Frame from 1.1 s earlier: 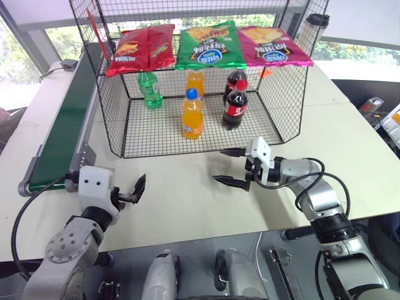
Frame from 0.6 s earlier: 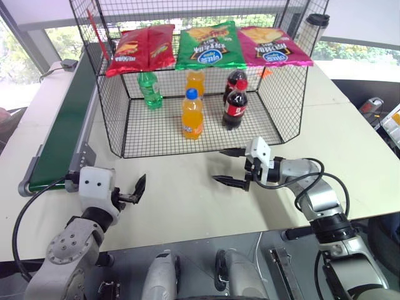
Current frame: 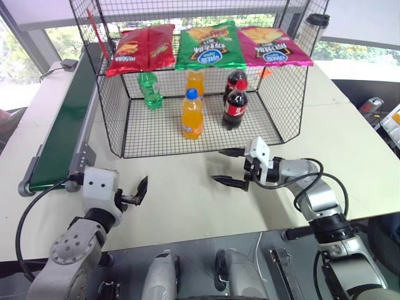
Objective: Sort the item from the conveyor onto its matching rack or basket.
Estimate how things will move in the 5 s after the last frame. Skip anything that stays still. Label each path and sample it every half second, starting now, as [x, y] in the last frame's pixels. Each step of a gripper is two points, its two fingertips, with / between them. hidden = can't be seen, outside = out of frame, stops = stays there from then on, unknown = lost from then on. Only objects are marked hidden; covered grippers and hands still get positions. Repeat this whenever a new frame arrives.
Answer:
green soda bottle with yellow cap: hidden hidden [71, 45] [75, 53] [68, 68] [58, 89] [47, 113] [34, 139] [22, 162] [42, 148] [80, 128]
left gripper: [148, 176]/[106, 176] [139, 179]/[96, 180] [122, 182]/[75, 185] [102, 184]/[51, 191] [94, 188]/[42, 196] [78, 187]/[26, 195] [74, 183]/[22, 192] [61, 169]/[17, 178] [49, 157]/[17, 165] [70, 147]/[38, 154] [107, 134]/[74, 137]
right gripper: [218, 152]/[211, 177] [216, 151]/[209, 177] [213, 151]/[206, 176] [212, 151]/[206, 176] [212, 151]/[206, 176] [212, 151]/[206, 177] [211, 152]/[205, 178] [208, 152]/[203, 179] stops

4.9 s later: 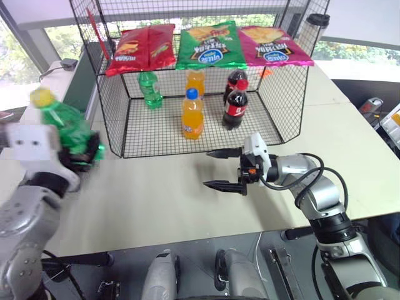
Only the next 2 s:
green soda bottle with yellow cap: [69, 127] [127, 130] [146, 114] [146, 116] [147, 119]
left gripper: [97, 133]/[62, 137] [147, 136]/[121, 135] [162, 119]/[139, 121] [157, 123]/[129, 124] [152, 128]/[118, 129]
right gripper: [206, 154]/[202, 183] [206, 147]/[199, 175] [212, 139]/[202, 163] stops

